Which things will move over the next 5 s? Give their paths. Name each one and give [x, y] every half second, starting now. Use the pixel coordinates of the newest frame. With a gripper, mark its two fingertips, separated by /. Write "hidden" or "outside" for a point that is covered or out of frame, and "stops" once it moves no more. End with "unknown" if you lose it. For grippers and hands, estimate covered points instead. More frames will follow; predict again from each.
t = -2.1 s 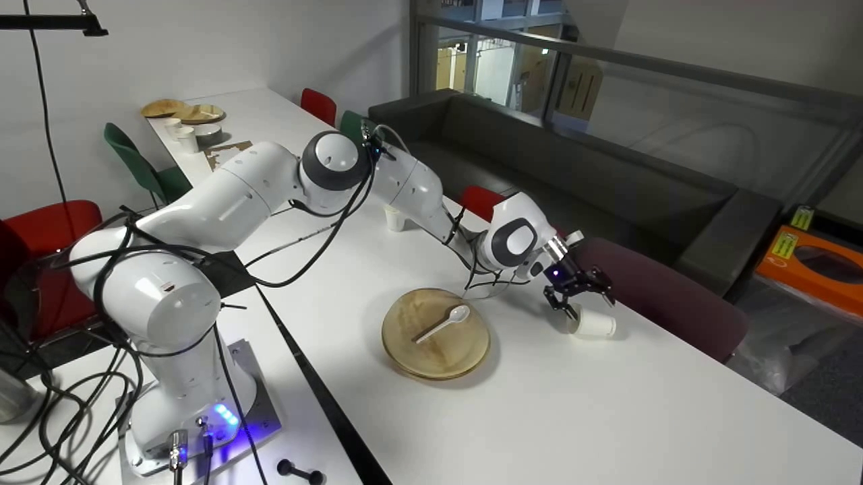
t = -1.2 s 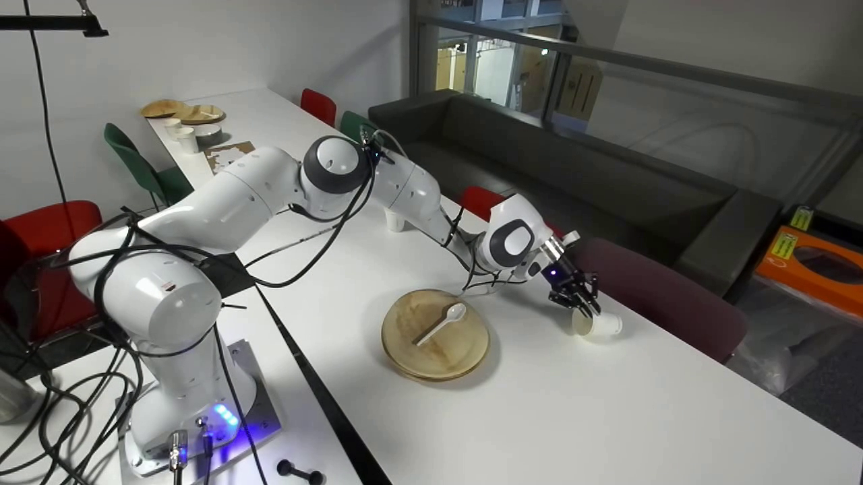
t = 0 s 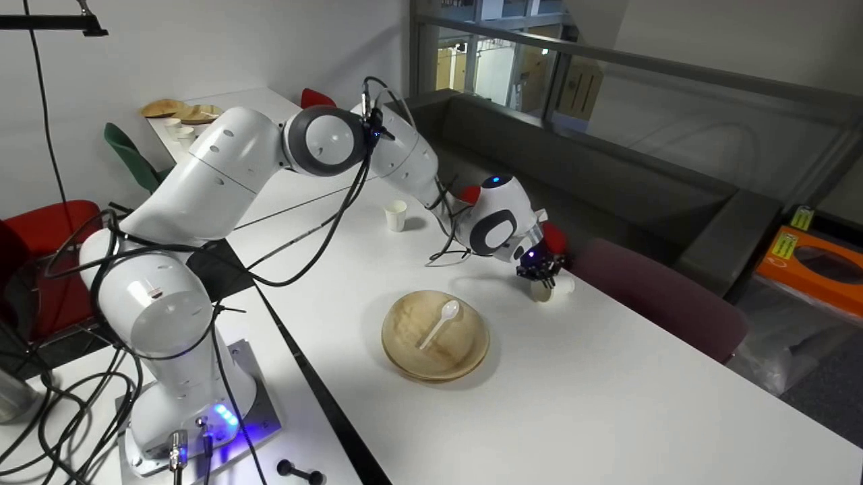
small white paper cup: [549, 286] [513, 273] [496, 284] [482, 296] [488, 306] [495, 303] [517, 294] [546, 291] [566, 303] [554, 304] [527, 303]
large white paper cup: [554, 286] [518, 278] [500, 289] [485, 301] [494, 312] [518, 325] [544, 323] [561, 316] [574, 306] stops
gripper: [552, 287]/[553, 287] [525, 274]/[526, 273] [513, 265]/[513, 265] [500, 304]/[500, 304] [502, 309]/[502, 309] [515, 305]/[516, 305] [539, 294]/[539, 294] [567, 291]/[567, 291] [586, 304]/[586, 304] [575, 310]/[576, 311] [543, 322]/[544, 322]

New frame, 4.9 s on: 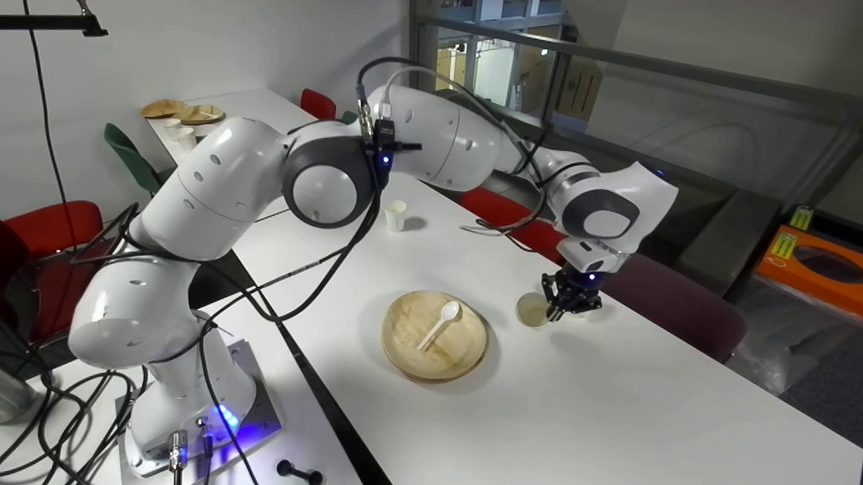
small white paper cup: [534, 310] [509, 286] [503, 277] [478, 270] [469, 278] [467, 276] [465, 273] [464, 279] [471, 284] stops
large white paper cup: [578, 304] [567, 310] [553, 317] [553, 317] [562, 311] [572, 304] [573, 303] [566, 309] [558, 315] [559, 315] [565, 310]
gripper: [551, 321]/[552, 321] [520, 302]/[520, 302] [517, 289]/[517, 290] [492, 281]/[492, 282] [483, 286]/[484, 286] [483, 279]/[483, 279] [482, 273]/[482, 273] [479, 277]/[479, 277] [482, 278]/[491, 281] [502, 248]/[529, 252] [564, 242]/[600, 236]

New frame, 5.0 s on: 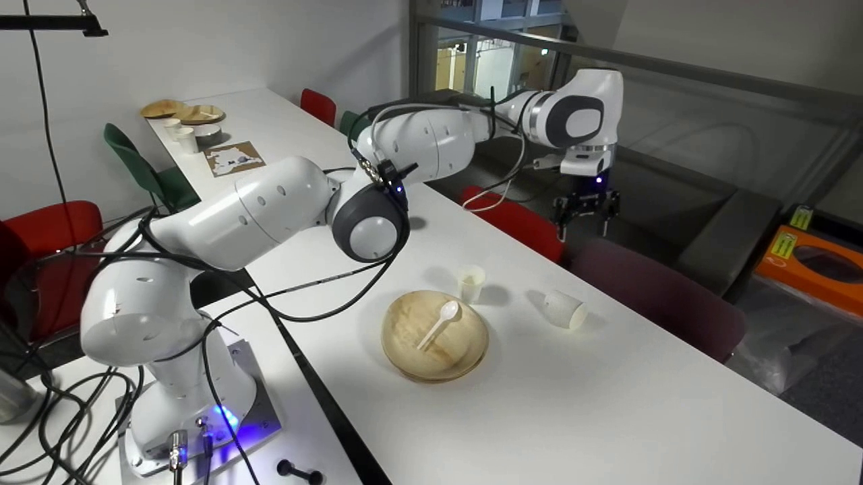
gripper: [564, 242]/[600, 236] [577, 252]/[606, 239] [569, 257]/[590, 241] [570, 268]/[589, 251] [580, 310]/[591, 288] [588, 321]/[588, 294] [583, 327]/[575, 297] [579, 323]/[573, 293] [573, 322]/[564, 292] [556, 322]/[542, 291] [577, 322]/[564, 291]

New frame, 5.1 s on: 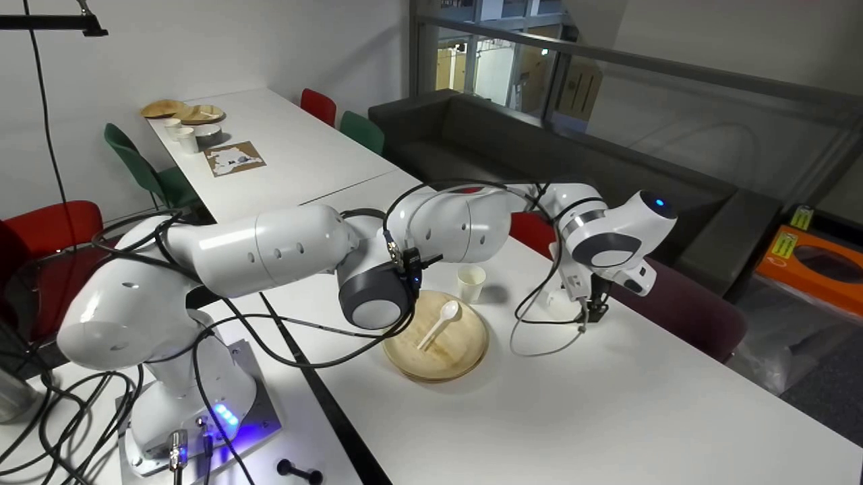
gripper: [577, 322]/[564, 291] [581, 321]/[568, 290] [575, 320]/[564, 289] [572, 327]/[562, 295] [599, 322]/[590, 290] [585, 314]/[578, 282] [578, 310]/[572, 278] [573, 315]/[567, 284] [584, 320]/[579, 288] [573, 315]/[571, 298] [561, 308]/[560, 305]

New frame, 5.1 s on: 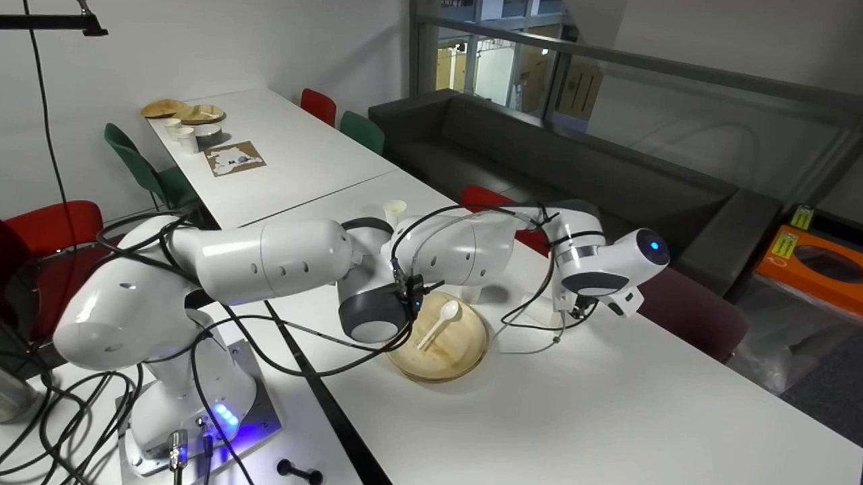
large white paper cup: [547, 314] [579, 304] [621, 295] [630, 297] [616, 306] [605, 311] [603, 302] [603, 299] [602, 302] [600, 305] [603, 314]
gripper: [560, 308]/[560, 305] [595, 298]/[595, 296] [644, 276]/[643, 275] [644, 283]/[644, 282] [623, 289]/[622, 288] [610, 293]/[609, 293] [608, 283]/[607, 282] [606, 280]/[605, 279] [601, 283]/[600, 282] [600, 285]/[599, 284] [611, 290]/[609, 289]

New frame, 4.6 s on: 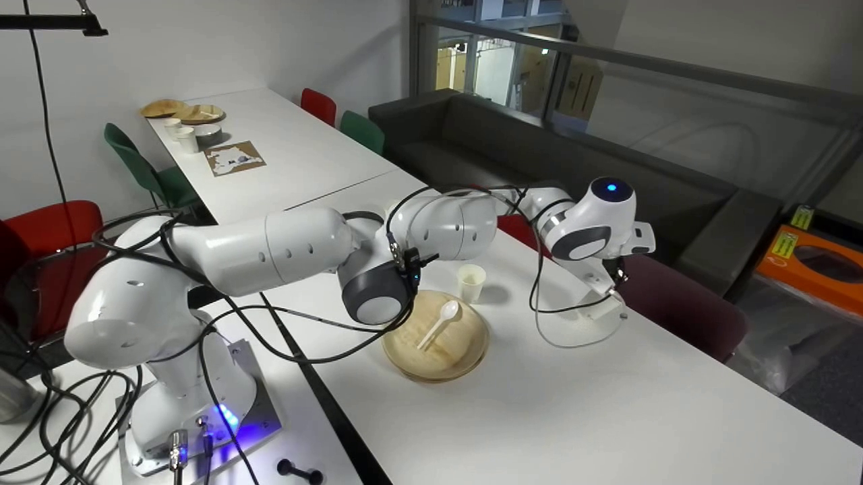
large white paper cup: [600, 306] [604, 316] [608, 308] [611, 298] [619, 317] [616, 324] [627, 319] [642, 320] [650, 349] [628, 350] [608, 350]
gripper: [602, 284]/[601, 284] [609, 294]/[607, 293] [614, 285]/[613, 284] [617, 281]/[617, 280] [625, 300]/[624, 299] [617, 311]/[616, 310] [633, 297]/[633, 296] [647, 300]/[646, 299] [653, 328]/[652, 327] [632, 326]/[631, 325] [612, 328]/[612, 327]

